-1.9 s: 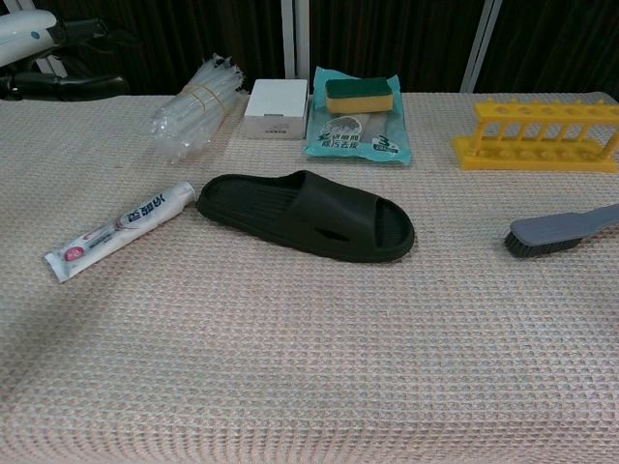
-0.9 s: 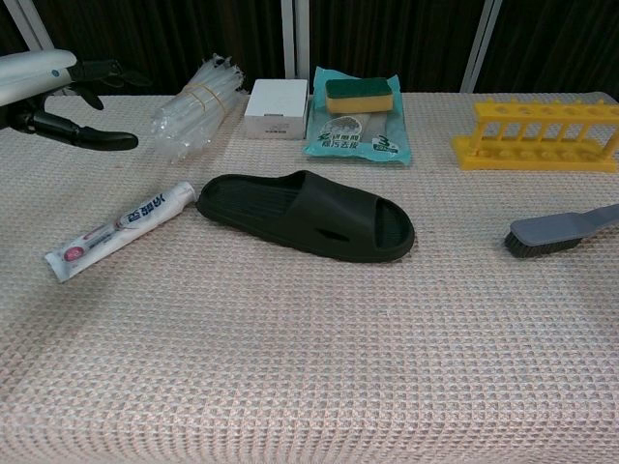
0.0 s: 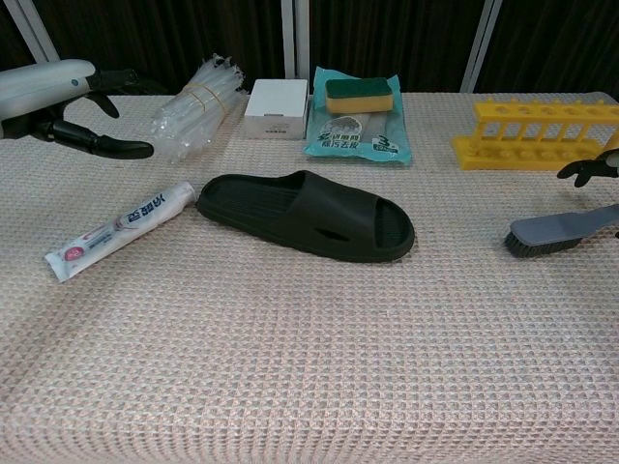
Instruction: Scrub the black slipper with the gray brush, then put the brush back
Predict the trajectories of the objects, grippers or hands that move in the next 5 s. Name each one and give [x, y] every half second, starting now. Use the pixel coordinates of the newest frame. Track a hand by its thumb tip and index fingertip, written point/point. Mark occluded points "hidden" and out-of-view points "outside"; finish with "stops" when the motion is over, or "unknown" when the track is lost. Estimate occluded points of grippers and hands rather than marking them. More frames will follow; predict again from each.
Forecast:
gray brush: [571, 229] [571, 229] [571, 229] [569, 228] [563, 220] [565, 219] [560, 222] [559, 225] [556, 188] [546, 114] [533, 69]
left robot hand: [153, 151]/[167, 91] [157, 157]/[171, 96] [161, 167]/[176, 102] [167, 170]/[183, 105] [163, 183]/[182, 112] [163, 188]/[182, 115] [162, 192]/[183, 117] [164, 196]/[184, 119] [168, 199]/[190, 123] [175, 205]/[200, 126] [195, 224]/[240, 146]
right robot hand: [616, 235]/[557, 176] [607, 229]/[551, 172] [603, 230]/[549, 174] [594, 228]/[540, 180] [593, 217]/[545, 198] [594, 216]/[560, 200] [589, 221]/[565, 202] [585, 229]/[557, 205] [575, 202]/[552, 169] [561, 139]/[555, 98] [548, 100]/[548, 54]

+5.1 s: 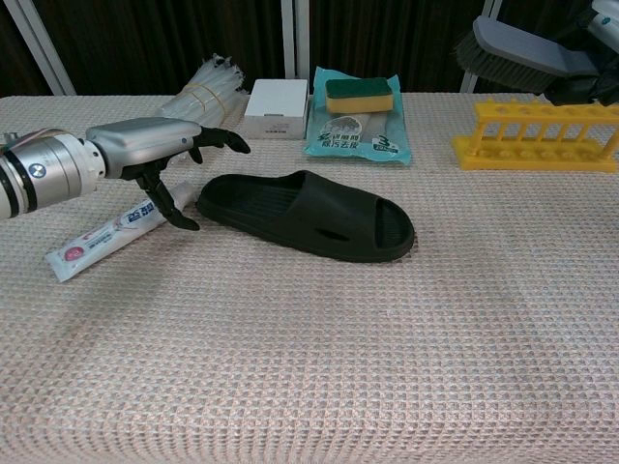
gray brush: [531, 62] [535, 70] [488, 112] [429, 149] [403, 164] [389, 168] [403, 168] [371, 157] [397, 157] [374, 154] [405, 159]
black slipper: [309, 217] [310, 216] [315, 208] [315, 206] [311, 205] [307, 205] [305, 201] [311, 193] stops
white toothpaste tube: [119, 232] [119, 232] [119, 232] [119, 232] [119, 232] [116, 233] [113, 235] [112, 237] stops
left robot hand: [199, 228]/[250, 151] [219, 227]/[253, 185] [225, 226]/[248, 191] [225, 225]/[246, 192] [222, 223]/[239, 193] [217, 222]/[231, 194] [215, 219]/[227, 194] [221, 218]/[230, 195] stops
right robot hand: [545, 94]/[546, 46] [548, 100]/[549, 53] [501, 139]/[497, 99] [441, 170]/[427, 135] [416, 181]/[402, 150] [404, 182]/[388, 154] [418, 185]/[403, 155] [389, 172]/[374, 143] [412, 173]/[399, 145] [392, 170]/[378, 142] [418, 176]/[408, 148]

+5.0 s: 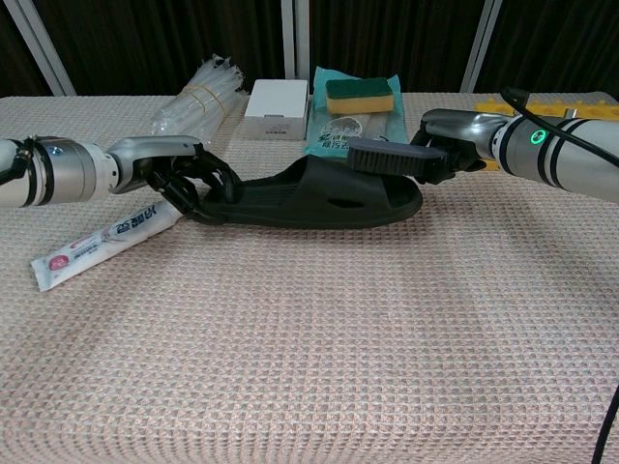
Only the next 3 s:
gray brush: [405, 159] [371, 155] [395, 160] [464, 147] [538, 152] [537, 195] [533, 228]
black slipper: [315, 194] [317, 196] [317, 195] [315, 201] [307, 212] stops
left robot hand: [223, 220]/[233, 198] [224, 221]/[235, 199] [225, 220]/[235, 198] [221, 218]/[236, 189] [195, 206]/[237, 141] [146, 183]/[180, 98] [122, 178]/[157, 87]
right robot hand: [418, 176]/[408, 148] [391, 171]/[374, 142] [413, 178]/[399, 148] [480, 164]/[464, 133] [562, 170]/[533, 135] [556, 207]/[526, 175] [560, 235]/[527, 209]

